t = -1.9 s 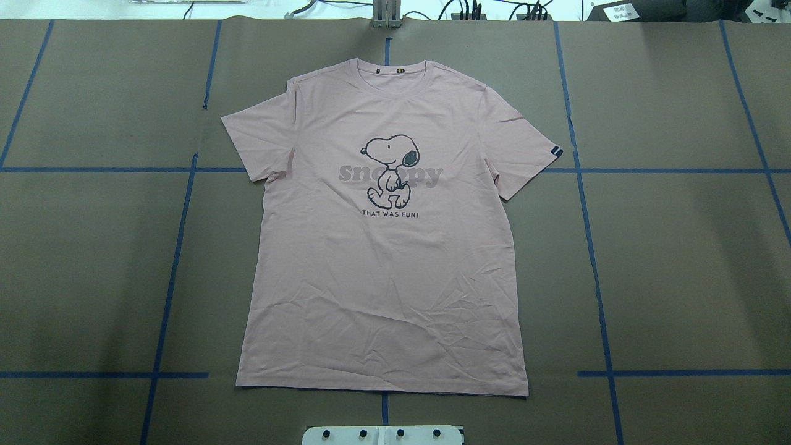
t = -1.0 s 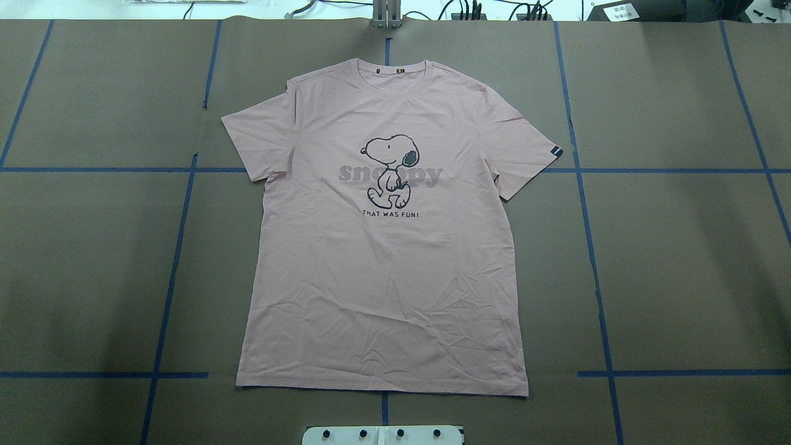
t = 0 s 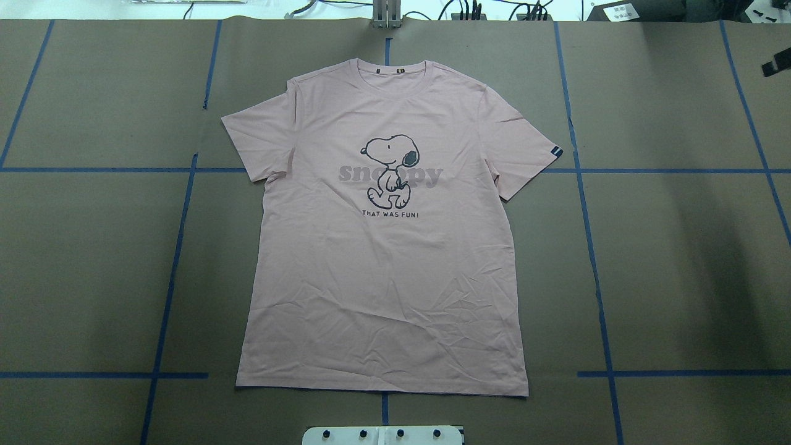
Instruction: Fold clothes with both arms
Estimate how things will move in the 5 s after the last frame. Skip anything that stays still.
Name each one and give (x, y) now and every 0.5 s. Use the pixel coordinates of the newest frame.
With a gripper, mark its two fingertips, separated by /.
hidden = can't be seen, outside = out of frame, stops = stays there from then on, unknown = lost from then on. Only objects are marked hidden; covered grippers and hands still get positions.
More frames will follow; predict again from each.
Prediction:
robot's left gripper: outside outside/(9, 54) outside/(15, 58) stops
robot's right gripper: (764, 72)/outside (615, 83)/(659, 83) (560, 117)/(595, 119) (546, 135)/(575, 136) (541, 147)/(568, 147) (543, 150)/(567, 151) (544, 145)/(544, 145) (534, 136)/(535, 136) (494, 118)/(494, 118) (449, 109)/(449, 109) (432, 109)/(442, 111)

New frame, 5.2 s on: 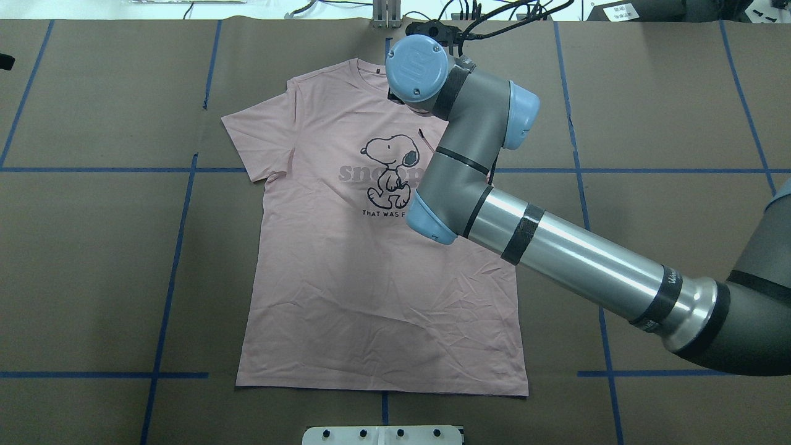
robot's left gripper: outside/(14, 64) (36, 52)/(71, 71) (137, 81)/(166, 85) (202, 107)/(225, 107) (217, 120)/(237, 119) (219, 121)/(236, 121) (231, 118)/(231, 118) (243, 105)/(243, 105) (278, 111)/(279, 111) (318, 108)/(318, 108) (322, 108)/(353, 108)
robot's right gripper: (419, 103)/(445, 106) (441, 69)/(487, 70) (538, 42)/(583, 37) (580, 45)/(623, 38) (584, 47)/(627, 41) (586, 49)/(629, 43) (586, 49)/(629, 43) (587, 50)/(629, 43) (586, 51)/(628, 44) (584, 51)/(627, 45) (580, 49)/(623, 43)

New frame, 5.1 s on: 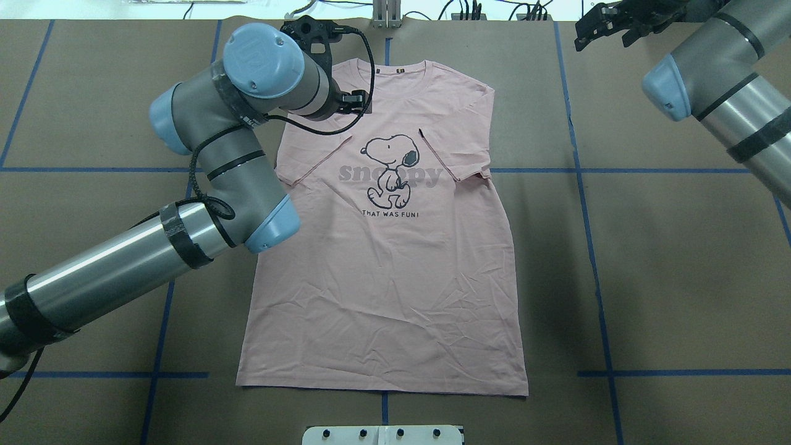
robot's left gripper: (320, 110)/(358, 111) (311, 141)/(357, 143) (288, 230)/(334, 231) (254, 327)/(299, 321) (233, 375)/(265, 370) (230, 380)/(255, 375) (235, 380)/(251, 377) (239, 382)/(248, 381) (245, 382)/(246, 381) stops
robot's right gripper: (575, 49)/(619, 45) (515, 111)/(562, 114) (490, 231)/(542, 244) (478, 322)/(526, 337) (483, 350)/(529, 364) (483, 352)/(529, 366) (483, 351)/(529, 365) (484, 350)/(530, 364) (497, 355)/(539, 370) (514, 376)/(536, 387) (520, 387)/(537, 396)

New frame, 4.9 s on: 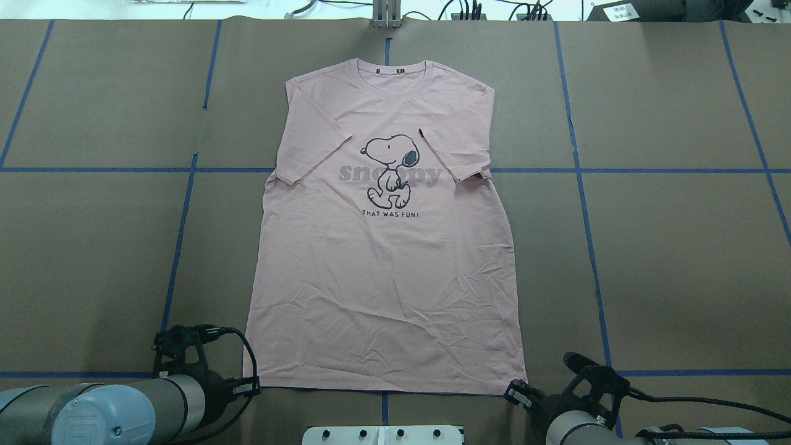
pink Snoopy T-shirt: (384, 234) (384, 234) (384, 234) (384, 234) (384, 234) (388, 239) (384, 297) (383, 276) (381, 245) (376, 224) (376, 220)
robot's left gripper: (248, 382)/(248, 382) (249, 382)/(250, 382) (250, 382)/(251, 382) (252, 382)/(252, 382) (253, 381)/(254, 381) (254, 389)/(254, 389) (224, 428)/(224, 428) (240, 361)/(241, 361) (232, 239)/(232, 239) (222, 170)/(222, 170) (236, 154)/(237, 154)
robot's right gripper: (519, 386)/(537, 396) (520, 389)/(538, 399) (518, 390)/(536, 400) (519, 391)/(533, 398) (522, 388)/(522, 388) (534, 375)/(534, 375) (582, 392)/(582, 392) (558, 336)/(558, 336) (527, 222)/(527, 222) (510, 164)/(510, 164) (496, 132)/(496, 132)

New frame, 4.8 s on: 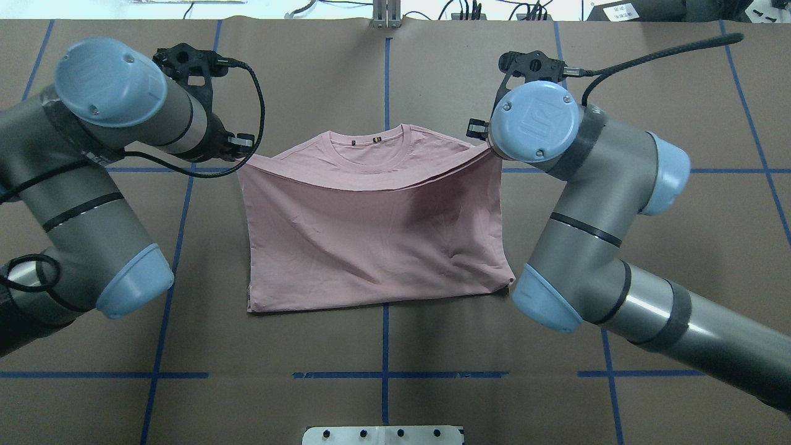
robot's left gripper: (231, 156)/(232, 156) (240, 153)/(240, 153) (224, 136)/(244, 140) (197, 157)/(243, 167) (217, 247)/(263, 246) (242, 300)/(273, 297) (243, 307)/(272, 304) (247, 308)/(267, 306) (250, 308)/(267, 306) (259, 306)/(260, 306) (242, 271)/(242, 271)
robot's right gripper: (503, 141)/(503, 141) (496, 127)/(496, 127) (480, 112)/(510, 116) (487, 111)/(532, 113) (491, 112)/(536, 113) stops

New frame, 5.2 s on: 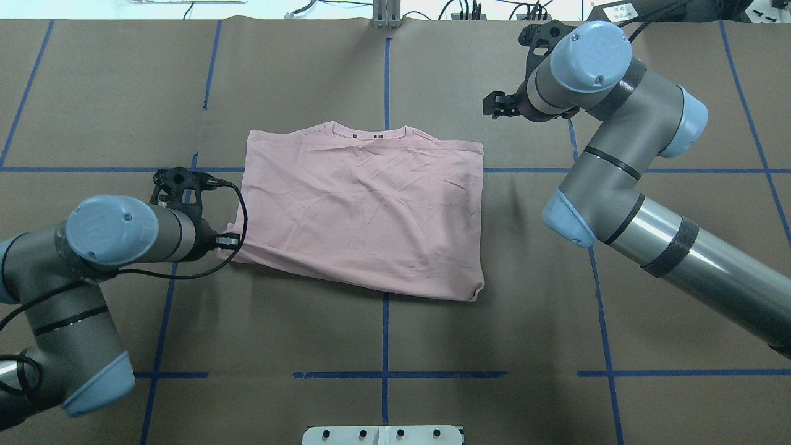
pink Snoopy T-shirt: (363, 209) (342, 193) (324, 178) (310, 165) (303, 158) (303, 158) (303, 158) (303, 158) (304, 159) (309, 160) (313, 162)
robot's left gripper: (222, 240)/(223, 240) (198, 153)/(199, 153) (199, 74)/(199, 74) (181, 73)/(192, 77) (172, 73)/(211, 86) stops
robot's right gripper: (495, 115)/(540, 117) (494, 119)/(539, 122) (492, 120)/(538, 123) (476, 127)/(521, 135) (414, 133)/(455, 144) (375, 162)/(410, 169) (376, 184)/(406, 190) (380, 189)/(405, 193) (385, 191)/(401, 194) (393, 191)/(395, 192) (405, 195)/(407, 195)

